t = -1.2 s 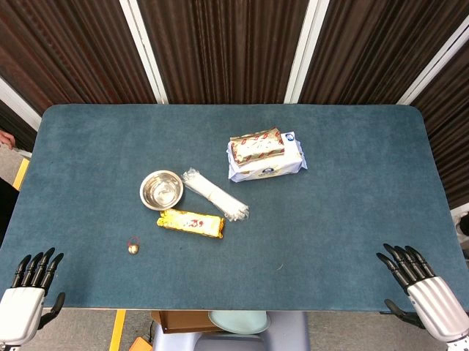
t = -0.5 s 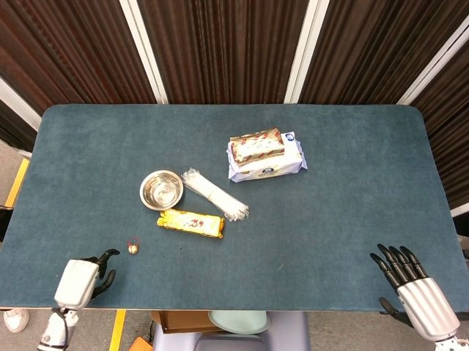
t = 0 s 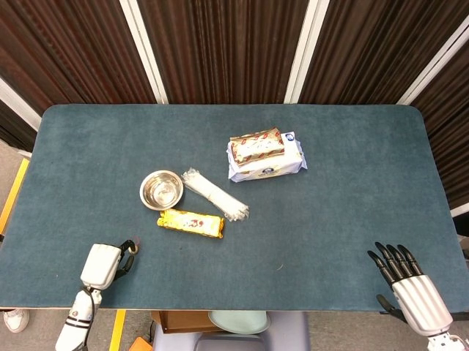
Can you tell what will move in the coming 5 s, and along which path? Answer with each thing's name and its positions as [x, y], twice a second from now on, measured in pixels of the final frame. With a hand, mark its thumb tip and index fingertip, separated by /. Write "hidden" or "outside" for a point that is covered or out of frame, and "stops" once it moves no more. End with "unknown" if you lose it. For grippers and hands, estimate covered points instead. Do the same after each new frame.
left robot hand: [132, 256]/[134, 248] [132, 249]/[134, 244] [131, 246]/[133, 243] [131, 246]/[132, 243] [130, 245]/[130, 243] [128, 244]/[128, 240] [129, 241]/[129, 237] [132, 243]/[133, 240] [136, 247]/[138, 236] [119, 266]/[124, 237] [94, 291]/[96, 252]

